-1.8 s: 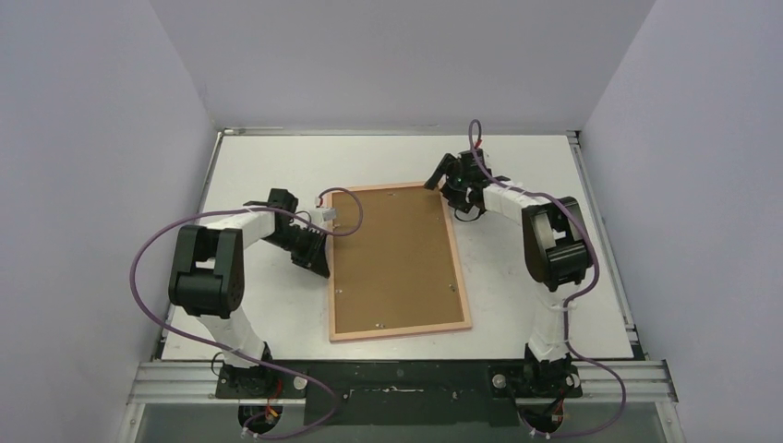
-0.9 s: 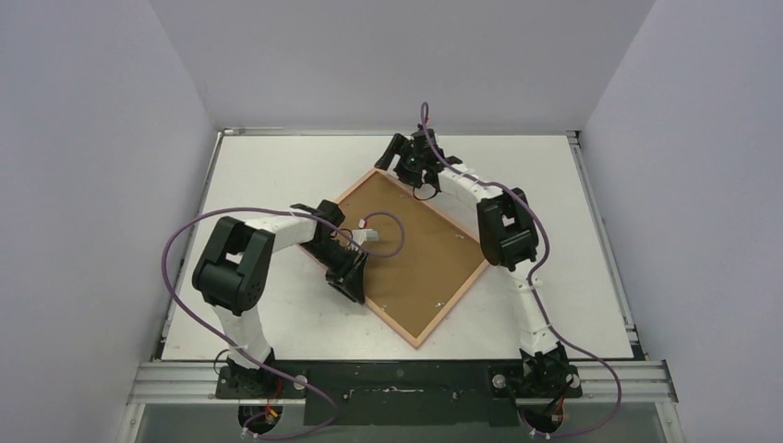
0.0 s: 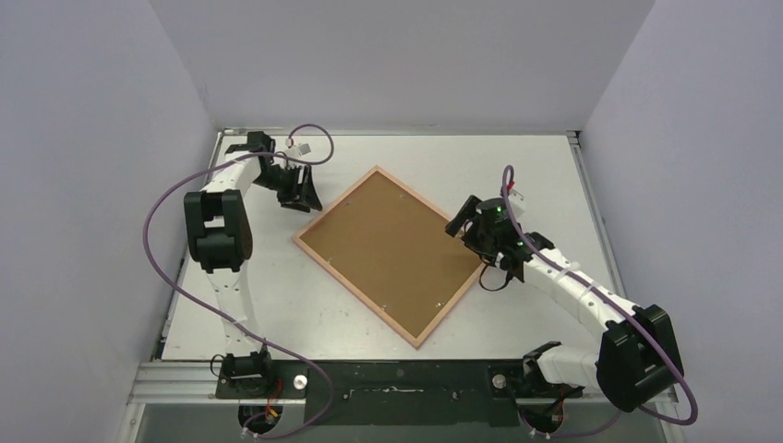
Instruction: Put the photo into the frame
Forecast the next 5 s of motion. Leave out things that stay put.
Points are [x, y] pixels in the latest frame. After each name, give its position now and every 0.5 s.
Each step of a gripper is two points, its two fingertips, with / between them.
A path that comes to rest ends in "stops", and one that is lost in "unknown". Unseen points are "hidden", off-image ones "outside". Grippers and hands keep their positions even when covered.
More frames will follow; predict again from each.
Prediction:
wooden picture frame with brown backing: [395, 250] [395, 250] [399, 253] [406, 257] [414, 256] stops
robot's left gripper: [312, 210]/[322, 208] [318, 205]/[324, 204] [326, 217]/[328, 217] [323, 249]/[325, 249] [332, 275]/[335, 275] [332, 265]/[334, 264] [334, 260]/[334, 260] stops
robot's right gripper: [448, 227]/[474, 244] [451, 249]/[476, 267] [454, 264]/[480, 281] [465, 245]/[491, 261] [467, 215]/[493, 229] [439, 198]/[467, 210] [349, 241]/[376, 246] [329, 235]/[355, 242] [323, 240]/[349, 248] stops

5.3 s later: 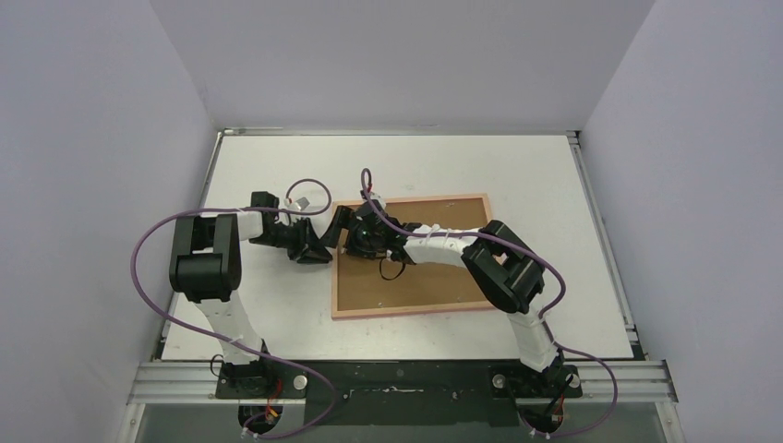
robot's left gripper: [330, 260]/[332, 258] [333, 260]/[335, 259] [337, 261]/[337, 261] [337, 261]/[337, 261] [337, 261]/[337, 261] [337, 261]/[337, 261] [337, 261]/[337, 261] [337, 261]/[337, 261] [336, 261]/[336, 261] [322, 258]/[325, 255] [315, 250]/[320, 250]
robot's right gripper: [319, 243]/[344, 251] [319, 245]/[344, 253] [318, 245]/[344, 253] [316, 244]/[342, 254] [318, 247]/[343, 254] [324, 253]/[348, 258] [320, 244]/[346, 250] [316, 243]/[342, 250] [314, 243]/[340, 250] [336, 254]/[363, 257] [475, 184]/[501, 202]

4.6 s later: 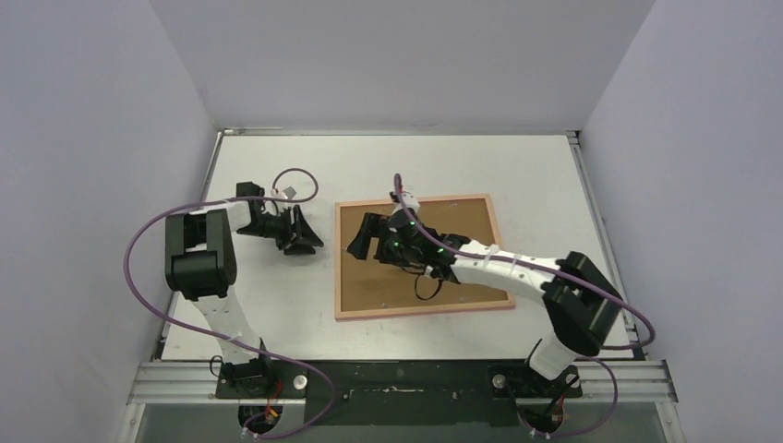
wooden picture frame with brown backing: [418, 255] [418, 255] [416, 252] [404, 246] [384, 240] [383, 241] [383, 241] [383, 241] [383, 241] [384, 241] [394, 244]
robot's left gripper: [317, 251]/[323, 245] [316, 257]/[320, 257] [322, 275]/[325, 277] [322, 281]/[325, 282] [327, 298]/[330, 300] [313, 242]/[322, 249] [278, 196]/[303, 206] [270, 205]/[297, 205] [296, 211]/[305, 211] [309, 224]/[313, 224] [318, 235]/[320, 235]
robot's right gripper: [350, 248]/[378, 251] [492, 186]/[517, 206] [479, 207]/[500, 226] [444, 180]/[465, 197] [403, 162]/[426, 174] [412, 156]/[440, 166] [408, 197]/[439, 204] [422, 239]/[452, 249] [424, 248]/[452, 261] [423, 257]/[450, 271] [427, 251]/[453, 266]

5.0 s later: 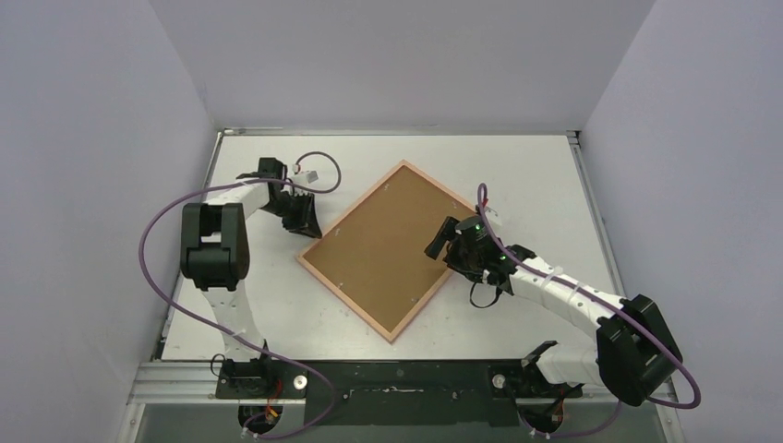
wooden picture frame with brown backing: [395, 245] [416, 254] stops
robot's left gripper: [319, 237]/[321, 237] [338, 265]/[339, 265] [339, 270]/[340, 270] [339, 270]/[339, 270] [339, 270]/[339, 270] [339, 270]/[339, 270] [339, 270]/[339, 270] [339, 270]/[339, 270] [339, 270]/[339, 270] [338, 270]/[338, 270] [328, 261]/[333, 259]
robot's right gripper: [427, 251]/[453, 265] [398, 244]/[425, 252] [360, 247]/[386, 248] [340, 255]/[364, 253] [334, 256]/[359, 254] [330, 257]/[355, 257] [328, 256]/[353, 257] [327, 256]/[352, 257] [329, 256]/[352, 258] [327, 258]/[351, 259] [355, 221]/[380, 223]

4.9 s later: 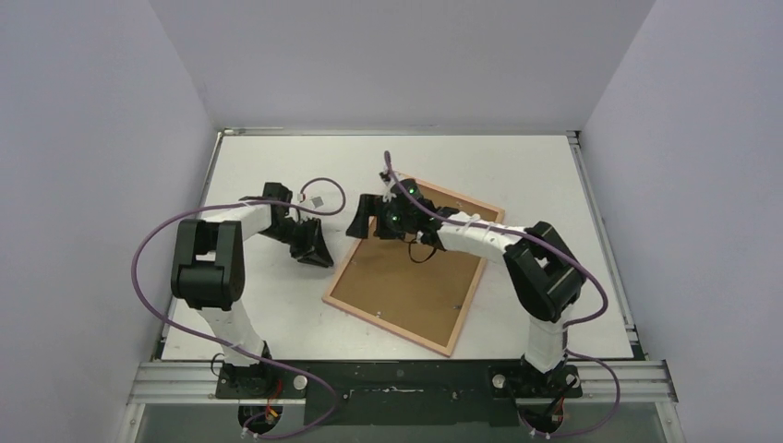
wooden picture frame with brown backing: [418, 258] [418, 263] [418, 268] [420, 276] [421, 283] [421, 283] [424, 262] [422, 258] [421, 257] stops
robot's left gripper: [331, 265]/[333, 264] [347, 224]/[357, 221] [362, 224]/[364, 224] [363, 252]/[363, 252] [360, 256]/[360, 256] [355, 259]/[355, 259] [358, 267]/[358, 267] [354, 274]/[354, 274] [327, 223]/[336, 223] [331, 254]/[339, 257] [342, 281]/[349, 288]
robot's right gripper: [348, 232]/[372, 232] [382, 203]/[408, 206] [383, 200]/[408, 204] [371, 195]/[395, 200] [358, 194]/[383, 199] [359, 199]/[386, 204] [334, 194]/[360, 199] [323, 202]/[347, 207] [365, 175]/[392, 181] [457, 187]/[482, 200] [448, 187]/[470, 201]

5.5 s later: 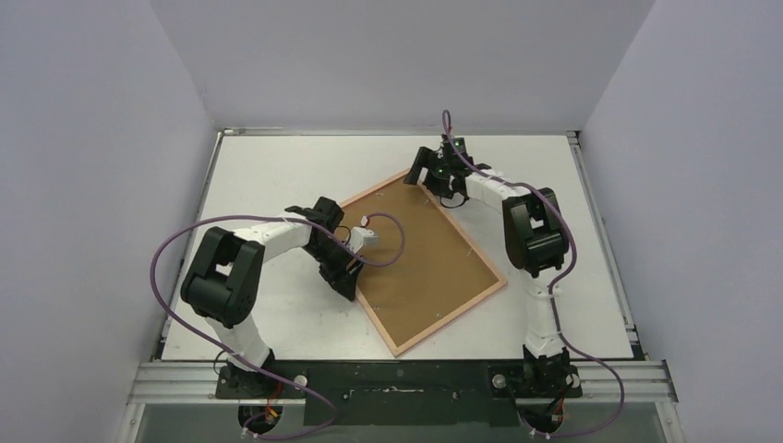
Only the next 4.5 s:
robot's left gripper: [347, 291]/[354, 299] [337, 272]/[345, 280] [321, 241]/[327, 245] [327, 246]/[333, 250] [332, 251]/[338, 255] [300, 227]/[312, 230] [304, 231]/[310, 233] [308, 235]/[309, 236] stops
robot's right gripper: [403, 181]/[426, 191] [389, 177]/[413, 184] [406, 231]/[435, 237] [414, 297]/[443, 305] [424, 312]/[453, 321] [393, 279]/[421, 279] [334, 255]/[358, 244] [311, 261]/[332, 247] [308, 265]/[328, 250] [306, 273]/[326, 257]

